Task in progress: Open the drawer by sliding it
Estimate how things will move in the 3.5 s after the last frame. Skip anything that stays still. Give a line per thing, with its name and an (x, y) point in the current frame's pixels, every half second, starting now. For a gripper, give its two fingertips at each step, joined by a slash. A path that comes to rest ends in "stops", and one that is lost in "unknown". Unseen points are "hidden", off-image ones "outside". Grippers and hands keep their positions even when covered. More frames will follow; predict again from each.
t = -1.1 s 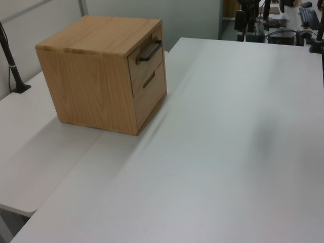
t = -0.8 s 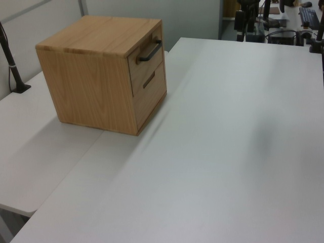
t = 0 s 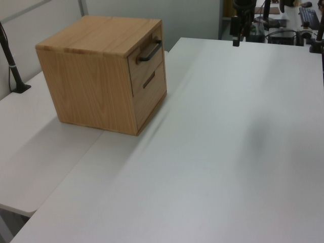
wooden drawer with black handle: (120, 60) (120, 60) (120, 60) (120, 60) (125, 60) (144, 62) (166, 65) (176, 66)
gripper: (246, 37)/(236, 46) (215, 48)/(196, 50) (182, 46)/(163, 35) (163, 55)/(154, 48) (156, 54)/(153, 51) (181, 55)/(177, 53) (212, 58)/(208, 56) (239, 57)/(222, 55)

